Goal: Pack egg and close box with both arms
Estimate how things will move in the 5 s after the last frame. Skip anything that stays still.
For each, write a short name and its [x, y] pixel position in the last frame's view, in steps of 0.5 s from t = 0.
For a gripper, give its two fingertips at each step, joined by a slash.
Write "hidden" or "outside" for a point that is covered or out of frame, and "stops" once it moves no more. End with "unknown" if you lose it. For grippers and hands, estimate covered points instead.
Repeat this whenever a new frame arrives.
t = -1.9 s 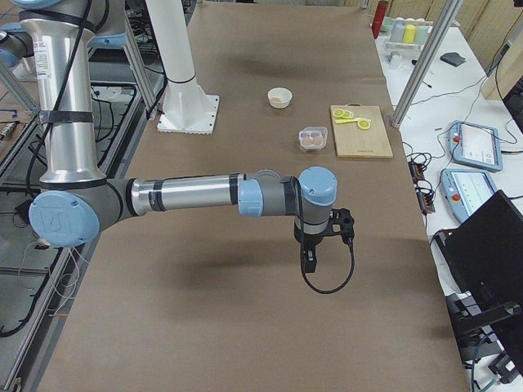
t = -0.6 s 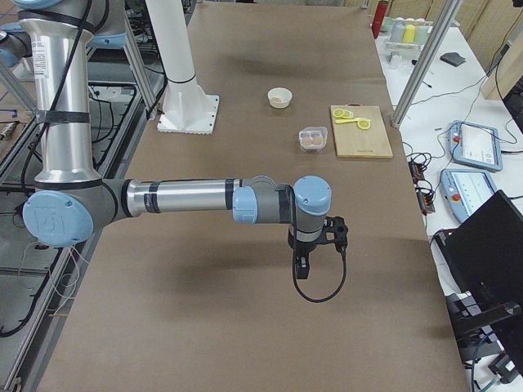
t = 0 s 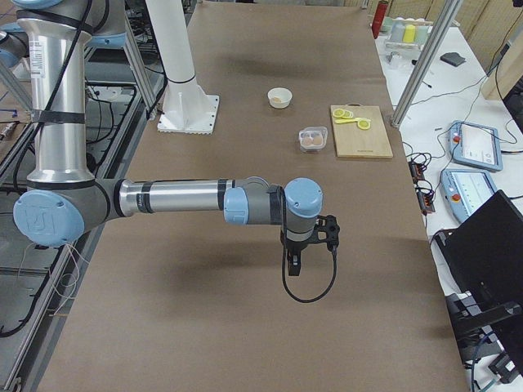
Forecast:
robot's left gripper: outside outside outside/[297, 0] [305, 22]/[300, 26] [302, 57]/[295, 62] [289, 82]/[281, 88] [284, 93]/[275, 98] [282, 97]/[274, 102] [280, 99]/[273, 104] stops
robot's right gripper: [291, 241]/[292, 270] [290, 236]/[291, 265] [291, 231]/[293, 259] [294, 219]/[299, 246] [295, 213]/[302, 239] stops

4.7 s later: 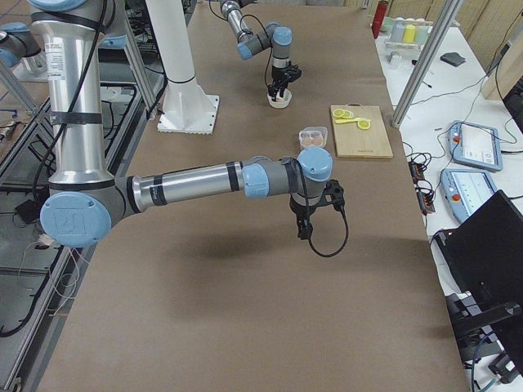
brown egg: [277, 100] [284, 96] [292, 93] [298, 96] [305, 106] [311, 116] [311, 122] [309, 126] [308, 127] [308, 129] [305, 134]
robot's left gripper: [280, 101]/[273, 106] [280, 102]/[274, 106] [285, 98]/[280, 101] [302, 92]/[297, 95] [310, 109]/[304, 113] [314, 117]/[309, 122] [312, 123]/[307, 128] [310, 127]/[304, 132] stops

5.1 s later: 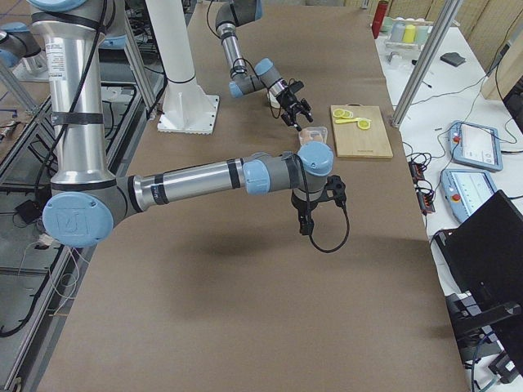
robot's left gripper: [311, 125]/[301, 134] [317, 119]/[308, 126] [326, 89]/[320, 94] [330, 50]/[327, 55] [320, 16]/[318, 22] outside/[299, 4] outside outside outside outside outside/[287, 0]
robot's right gripper: [298, 207]/[303, 232] [298, 206]/[304, 231] [300, 205]/[306, 230] [305, 205]/[312, 229] [309, 204]/[316, 228] [310, 205]/[317, 229] [309, 209]/[315, 233] [309, 215]/[315, 239] [305, 224]/[309, 249] [298, 234]/[300, 260] [294, 237]/[296, 263]

